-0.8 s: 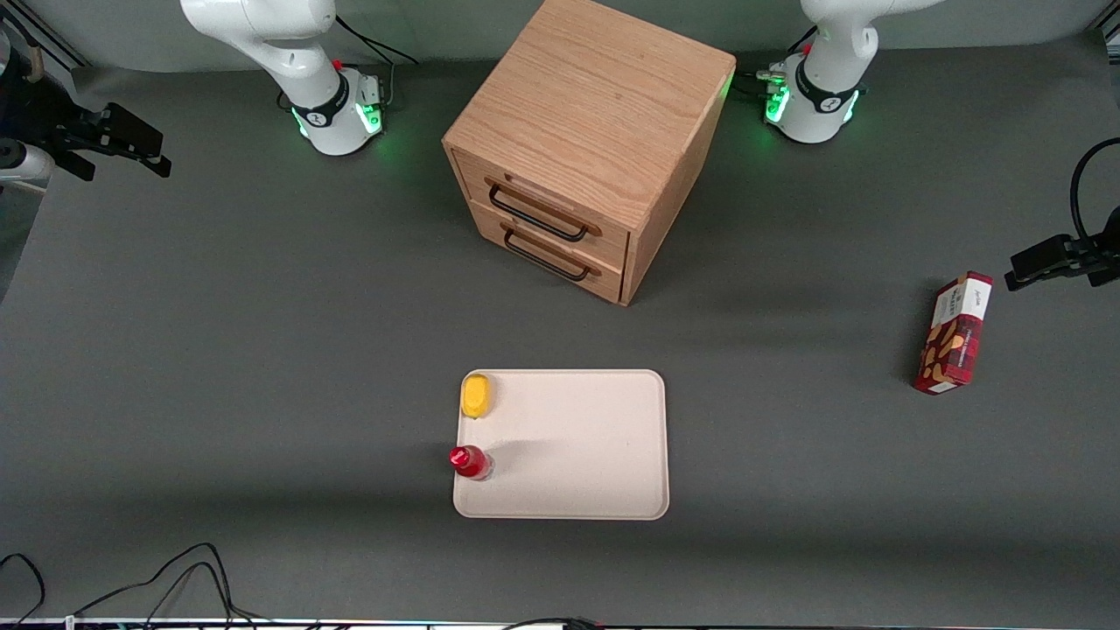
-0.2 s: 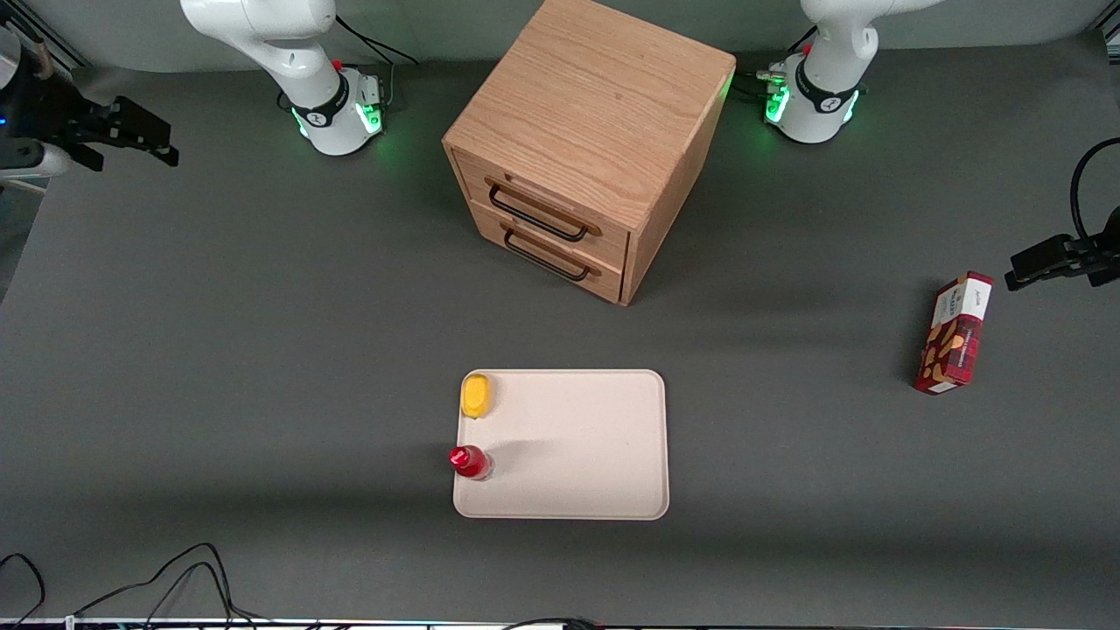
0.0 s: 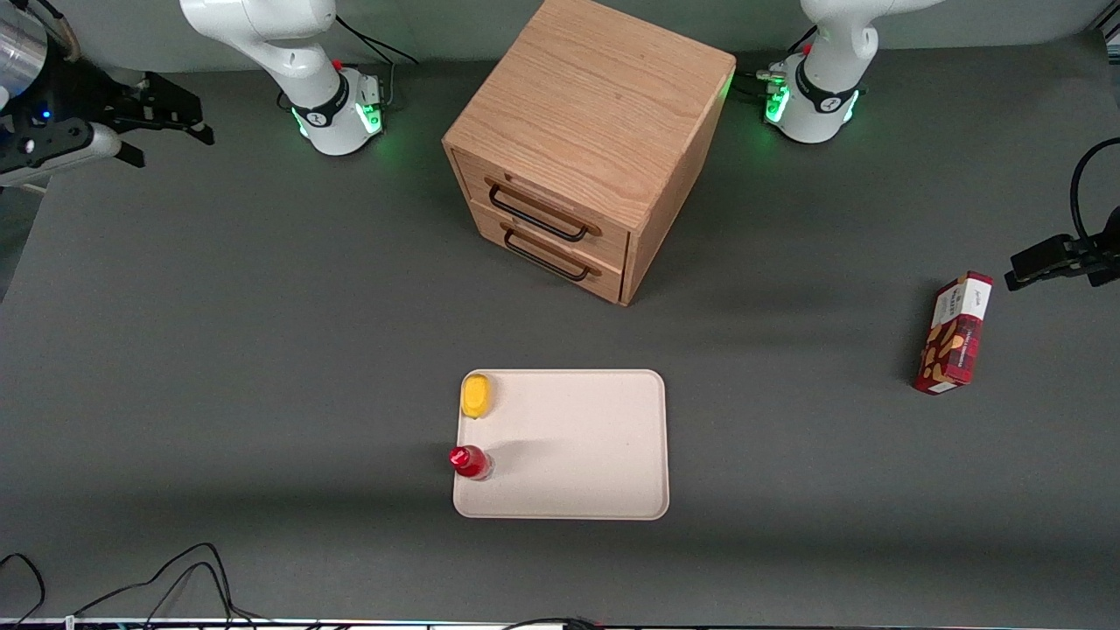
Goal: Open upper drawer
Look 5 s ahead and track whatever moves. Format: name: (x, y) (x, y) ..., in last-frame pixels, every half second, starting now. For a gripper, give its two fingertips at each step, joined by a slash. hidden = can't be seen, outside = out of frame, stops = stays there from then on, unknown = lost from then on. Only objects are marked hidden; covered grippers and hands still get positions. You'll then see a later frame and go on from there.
wooden upper drawer with black handle: (577, 156) (577, 156) (577, 156) (577, 156) (576, 158) (559, 186) (537, 223) (521, 249) (509, 269) stops
gripper: (143, 160)/(207, 141) (313, 205)/(353, 149) (476, 263)/(501, 208) (515, 267)/(538, 220) (520, 262)/(542, 216) (499, 301)/(525, 256) (475, 340)/(504, 297) (447, 367)/(477, 325) (426, 385)/(457, 343) (423, 395)/(453, 354) (402, 404)/(436, 358)

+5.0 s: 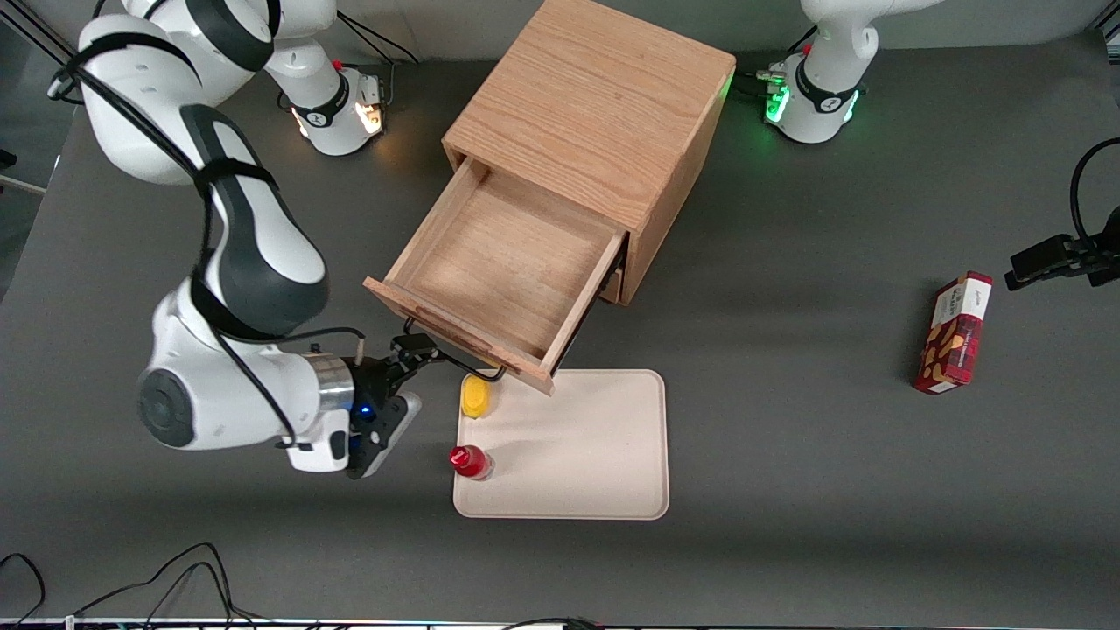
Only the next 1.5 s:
gripper: (408, 403)/(441, 358) (282, 341)/(333, 286) (90, 207)/(169, 167) (112, 144)/(182, 130)

